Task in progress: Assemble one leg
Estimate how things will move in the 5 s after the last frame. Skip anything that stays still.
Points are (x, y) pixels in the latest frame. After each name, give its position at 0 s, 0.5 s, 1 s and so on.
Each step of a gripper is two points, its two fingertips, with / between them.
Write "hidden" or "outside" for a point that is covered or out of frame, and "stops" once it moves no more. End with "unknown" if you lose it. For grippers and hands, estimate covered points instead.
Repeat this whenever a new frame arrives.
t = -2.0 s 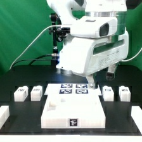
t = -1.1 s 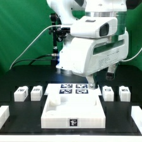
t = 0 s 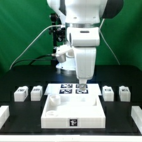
white square tabletop: (73, 111) (73, 111) (73, 111) (74, 111) (82, 114) (103, 119) (108, 120) stops
gripper: (82, 89)/(80, 80) (71, 99)/(70, 90) (67, 103)/(67, 97) (67, 100)/(67, 100) (69, 101)/(69, 100) (96, 109)/(96, 108) (97, 112)/(97, 111) (97, 118)/(96, 105) (97, 118)/(96, 105) (105, 103)/(111, 92) (110, 93)/(128, 88)

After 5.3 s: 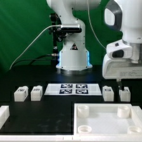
white table leg with tags: (125, 94) (125, 94) (125, 94) (125, 94) (127, 94) (128, 94) (128, 85) (130, 68) (134, 78) (137, 91) (134, 105)
gripper: (122, 90)/outside (123, 90)/outside (120, 90)/(140, 90) (119, 94)/(138, 94) (123, 94)/(133, 94) (124, 94)/(132, 94) (123, 89)/(132, 88) (122, 66)/(133, 65) (126, 74)/(138, 72) (135, 87)/outside (126, 99)/(139, 97)

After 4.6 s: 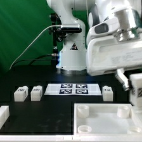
white table leg with tags: (138, 93) (133, 108) (135, 112) (136, 115) (136, 116) stops
gripper: (134, 87)/outside (125, 103)/(138, 101) (129, 108)/outside (128, 114)/(140, 112) (127, 115)/(141, 113) (120, 116)/outside (120, 116)/outside (125, 105)/outside (121, 115)/outside (122, 118)/outside (128, 117)/(141, 115)

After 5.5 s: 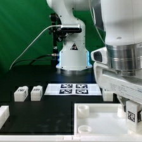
gripper: (130, 114)/(141, 119) (135, 114)/(139, 121) (130, 108)/outside (124, 111)/outside (132, 111)/outside (135, 112)/outside (138, 112)/(141, 120) (130, 109)/outside (120, 118)/outside (128, 116)/(141, 118) (134, 113)/(134, 120)

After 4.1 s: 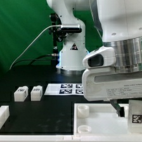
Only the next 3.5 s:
white square tabletop: (108, 120) (107, 120) (107, 120) (107, 120) (107, 120) (107, 120) (108, 118) (107, 117)
gripper: (124, 117)/outside (128, 115)/(138, 119) (135, 113)/(133, 119) (133, 110)/outside (124, 112)/outside (124, 116)/outside (128, 114)/(138, 119) (135, 112)/(131, 118)

